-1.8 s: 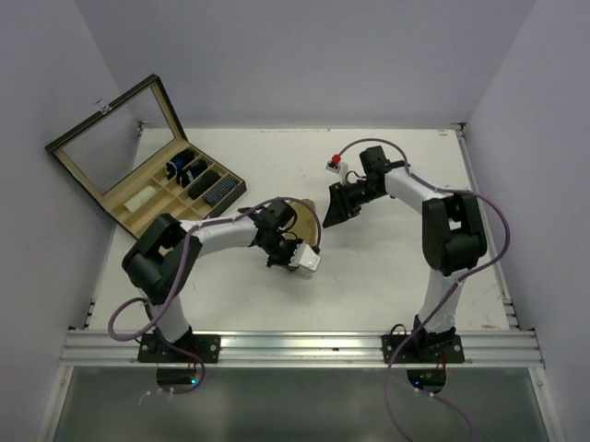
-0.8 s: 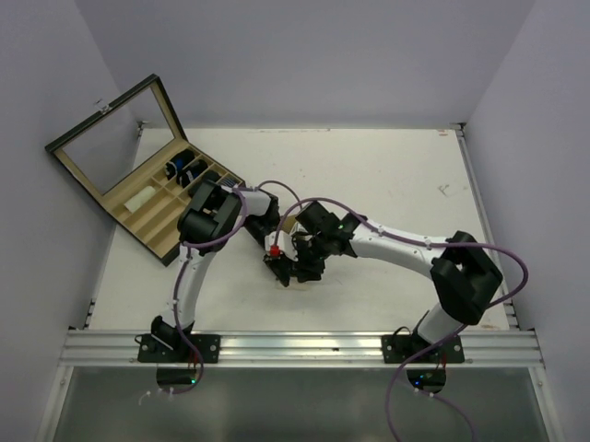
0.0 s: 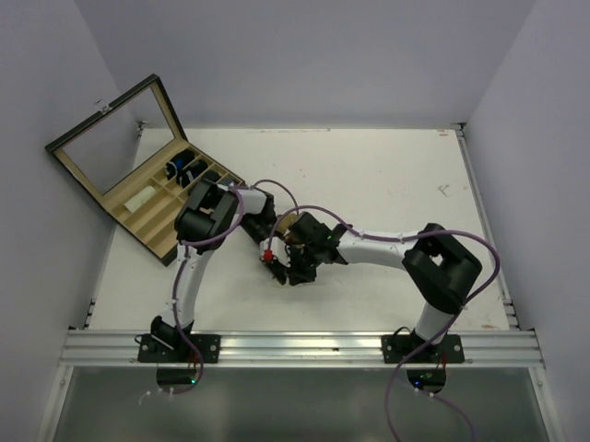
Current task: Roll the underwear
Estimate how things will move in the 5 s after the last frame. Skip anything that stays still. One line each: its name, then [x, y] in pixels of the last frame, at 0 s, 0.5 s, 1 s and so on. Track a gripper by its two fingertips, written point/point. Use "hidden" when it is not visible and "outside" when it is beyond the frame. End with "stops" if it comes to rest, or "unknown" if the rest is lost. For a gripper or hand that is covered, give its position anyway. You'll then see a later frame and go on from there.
tan underwear with cream waistband: [291, 248] [291, 252] [291, 255] [291, 255] [285, 246] [291, 246] [284, 252] [281, 253] [279, 253] stops
robot's left gripper: [285, 283]/[285, 283] [269, 245]/[272, 250] [257, 247]/[257, 262] [278, 277]/[274, 289] [280, 280]/[280, 280] [289, 278]/[289, 278] [284, 281]/[284, 281] [283, 282]/[283, 282] [282, 282]/[282, 282] stops
robot's right gripper: [291, 283]/[291, 283] [281, 283]/[281, 283] [284, 285]/[284, 285] [284, 286]/[284, 286] [288, 275]/[290, 272] [319, 217]/[324, 210] [314, 263]/[314, 253] [288, 292]/[285, 280] [287, 291]/[285, 280] [289, 287]/[286, 274] [284, 284]/[284, 282]

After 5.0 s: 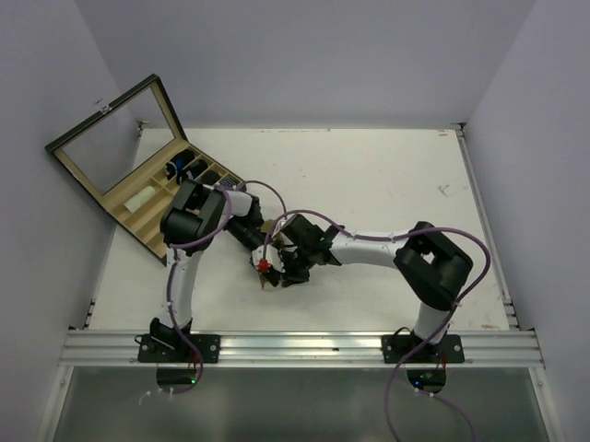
tan underwear with cream waistband: [275, 255] [268, 256] [272, 256] [272, 256] [276, 254] [286, 246] [283, 249] [278, 261] [276, 262] stops
robot's left gripper: [277, 283]/[277, 284] [243, 229]/[247, 237] [253, 264]/[253, 278] [270, 275]/[267, 289] [269, 282]/[269, 282] [280, 274]/[280, 274] [283, 274]/[283, 274] [278, 287]/[278, 287] [277, 288]/[277, 288] [275, 287]/[275, 288] [244, 212]/[248, 222]
robot's right gripper: [283, 284]/[283, 283] [279, 286]/[278, 285] [276, 284]/[276, 283] [275, 282]/[275, 282] [276, 280]/[278, 280] [311, 209]/[324, 197] [323, 230]/[334, 207] [295, 286]/[291, 268] [286, 293]/[282, 281] [281, 286]/[281, 286] [279, 291]/[279, 290]

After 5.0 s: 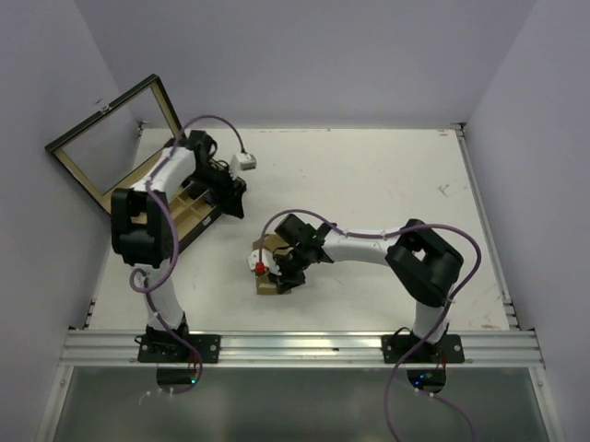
tan underwear with cream waistband: [271, 263] [271, 263] [271, 263] [273, 263] [274, 263] [278, 262] [284, 255] [281, 257] [276, 264] [273, 266] [269, 265]
robot's left gripper: [239, 205]/[244, 216] [167, 127]/[196, 152] [240, 235]/[247, 267] [266, 276]/[264, 295] [269, 280]/[268, 290] [273, 286]/[273, 286] [281, 276]/[281, 276] [282, 273]/[282, 273] [277, 283]/[277, 283] [277, 283]/[277, 283] [267, 275]/[268, 279]
robot's right gripper: [279, 291]/[279, 290] [277, 288]/[277, 287] [277, 286]/[278, 286] [277, 284]/[277, 284] [277, 283]/[277, 283] [280, 277]/[282, 278] [314, 239]/[318, 233] [308, 269]/[308, 254] [290, 283]/[287, 267] [282, 287]/[280, 278] [274, 284]/[273, 283]

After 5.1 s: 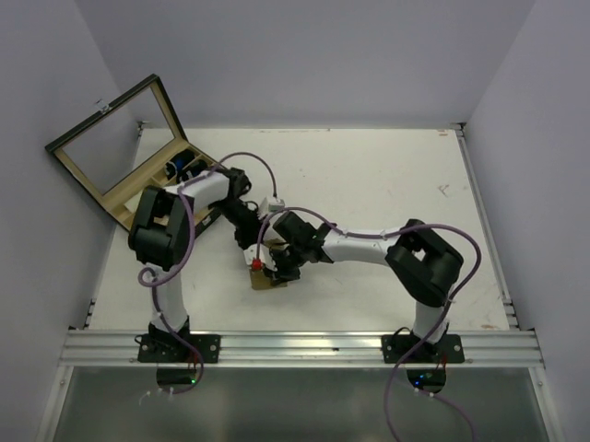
tan underwear with cream waistband: [268, 265] [266, 266] [268, 267] [271, 267] [278, 261] [284, 258] [284, 259] [282, 257] [278, 260] stops
robot's left gripper: [261, 251]/[262, 257] [223, 220]/[228, 233] [253, 267]/[251, 282] [268, 280]/[265, 292] [273, 281]/[272, 284] [282, 277]/[282, 280] [282, 271]/[282, 274] [282, 268]/[282, 269] stops
robot's right gripper: [273, 284]/[273, 283] [270, 282]/[270, 281] [270, 283]/[271, 283] [272, 283]/[272, 283] [277, 279]/[279, 280] [291, 252]/[294, 250] [322, 224]/[326, 219] [306, 266]/[306, 255] [288, 278]/[286, 265] [287, 278]/[284, 264] [283, 272]/[282, 265]

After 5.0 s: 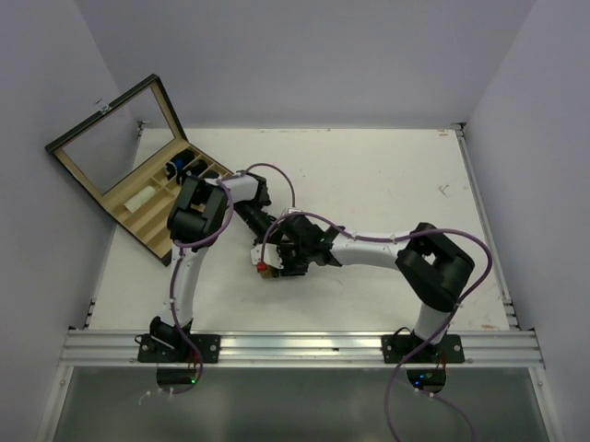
tan underwear with cream waistband: [276, 260] [268, 256] [261, 257] [265, 263] [269, 270] [273, 274] [276, 274] [281, 273] stops
robot's left gripper: [278, 268]/[278, 269] [271, 261]/[272, 265] [227, 197]/[232, 208] [246, 254]/[247, 270] [262, 264]/[260, 279] [269, 272]/[268, 286] [273, 278]/[272, 285] [279, 277]/[278, 284] [287, 278]/[287, 284] [290, 273]/[290, 276] [286, 273]/[287, 274]
robot's right gripper: [283, 273]/[282, 264] [276, 268]/[275, 266] [268, 268]/[268, 265] [268, 272]/[268, 272] [274, 281]/[274, 281] [275, 281]/[276, 282] [277, 282]/[277, 282] [283, 273]/[286, 273] [308, 230]/[310, 228] [335, 232]/[337, 227] [305, 272]/[304, 261]

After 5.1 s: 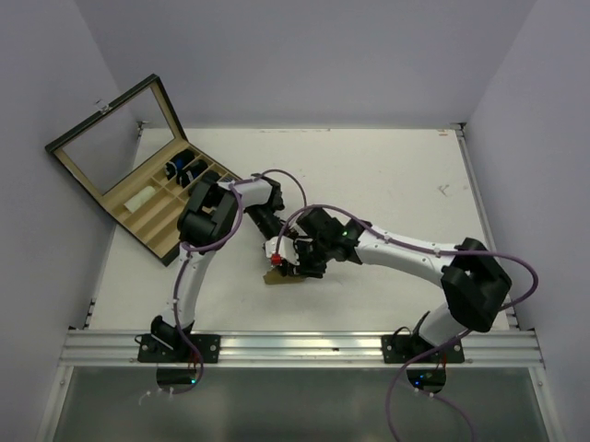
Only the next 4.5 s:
tan underwear with cream waistband: [285, 274] [280, 276] [274, 274] [267, 271] [264, 271] [269, 273] [274, 275] [278, 275] [281, 273] [257, 246]
robot's left gripper: [285, 274]/[285, 275] [281, 277]/[282, 277] [276, 277]/[277, 278] [236, 192]/[243, 201] [239, 232]/[243, 252] [268, 266]/[264, 287] [272, 266]/[269, 282] [276, 269]/[273, 279] [281, 271]/[279, 280] [258, 242]/[261, 248]
robot's right gripper: [300, 276]/[299, 264] [291, 282]/[289, 268] [286, 279]/[285, 278] [274, 274]/[273, 272] [273, 271]/[273, 270] [277, 275]/[277, 275] [276, 274]/[277, 274] [280, 271]/[283, 273] [308, 233]/[317, 232] [326, 221]/[339, 212]

